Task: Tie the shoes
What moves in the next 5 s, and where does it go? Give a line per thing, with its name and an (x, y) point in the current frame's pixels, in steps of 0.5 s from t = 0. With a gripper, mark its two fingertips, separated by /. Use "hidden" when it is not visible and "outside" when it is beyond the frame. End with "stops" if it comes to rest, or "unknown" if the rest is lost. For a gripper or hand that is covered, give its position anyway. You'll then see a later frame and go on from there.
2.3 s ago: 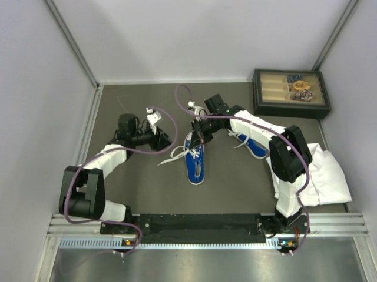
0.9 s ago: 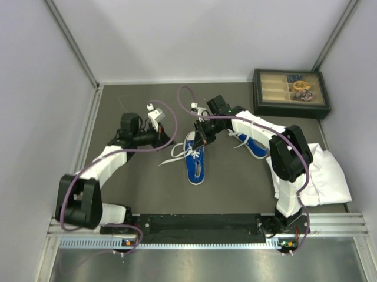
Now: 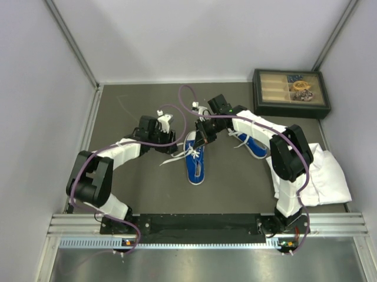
white shoelace: (184, 154) (184, 154) (185, 154) (187, 155) (195, 158) stops
robot's left gripper: (171, 147)/(178, 150) (172, 146)/(175, 147) (171, 150)/(171, 150) (188, 158)/(188, 158) (216, 167)/(216, 167) (222, 156)/(222, 161) (188, 145)/(189, 149) (185, 166)/(185, 166) (195, 165)/(195, 165) (202, 159)/(202, 160) (187, 144)/(189, 150)

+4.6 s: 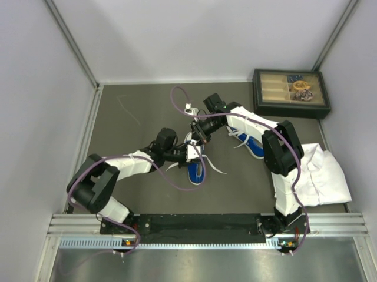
robot's left gripper: (201, 158)/(201, 162) (185, 144)/(188, 150) (185, 150)/(189, 158) (189, 149)/(191, 152) (187, 148)/(187, 148) (187, 144)/(187, 144) (187, 143)/(187, 143) stops
robot's right gripper: (189, 151)/(189, 151) (189, 151)/(189, 151) (189, 152)/(189, 152) (189, 151)/(189, 151) (190, 147)/(192, 145) (205, 156)/(206, 152) (202, 155)/(203, 150) (202, 156)/(202, 155) stops

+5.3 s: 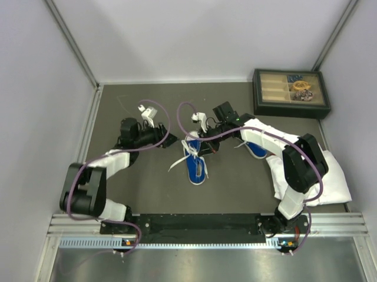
robot's left gripper: (172, 136)/(180, 138) (169, 145)/(179, 155) (182, 145)/(190, 158) (187, 145)/(194, 156) (187, 145)/(192, 153) (187, 145)/(193, 153) (190, 149)/(191, 151) (190, 151)/(190, 151) (189, 154)/(189, 154) (190, 157)/(190, 157) (192, 156)/(192, 156)
robot's right gripper: (198, 155)/(198, 155) (190, 148)/(190, 148) (189, 150)/(189, 150) (189, 151)/(189, 151) (188, 150)/(188, 150) (188, 150)/(188, 150) (188, 149)/(188, 149) (189, 149)/(189, 149) (193, 149)/(196, 149) (196, 150)/(198, 149) (193, 146)/(196, 144)

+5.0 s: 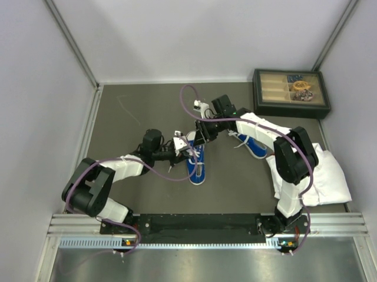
robot's right gripper: (193, 146)/(196, 144) (193, 148)/(195, 147) (194, 144)/(196, 143) (194, 144)/(196, 143) (192, 150)/(194, 148) (193, 150)/(193, 150) (192, 149)/(192, 149) (192, 152)/(192, 152) (194, 149)/(195, 148) (195, 144)/(196, 144) (197, 144)/(197, 144)

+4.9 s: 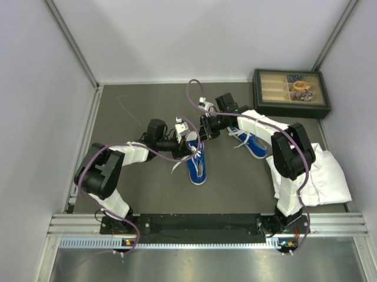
robot's left gripper: (194, 153)/(194, 153) (194, 152)/(194, 152) (195, 151)/(195, 151) (196, 152)/(196, 152) (196, 153)/(196, 153) (196, 152)/(196, 152) (197, 153)/(197, 153) (197, 153)/(197, 153) (194, 151)/(195, 156) (181, 148)/(183, 153) (181, 139)/(182, 149)

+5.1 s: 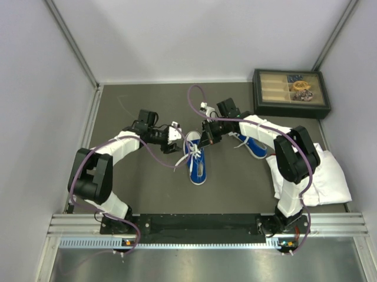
robot's left gripper: (183, 139)/(183, 150) (191, 142)/(189, 152) (190, 135)/(188, 148) (193, 143)/(191, 147) (188, 152)/(188, 152) (181, 152)/(181, 152) (177, 159)/(177, 159) (176, 158)/(176, 158) (178, 152)/(178, 154) (172, 149)/(172, 157) (187, 155)/(187, 162)
robot's right gripper: (198, 147)/(198, 147) (199, 148)/(199, 148) (199, 148)/(199, 148) (199, 148)/(199, 148) (203, 147)/(203, 147) (209, 149)/(209, 149) (213, 150)/(213, 150) (215, 150)/(215, 150) (215, 150)/(215, 150) (214, 152)/(214, 152) (214, 154)/(214, 154)

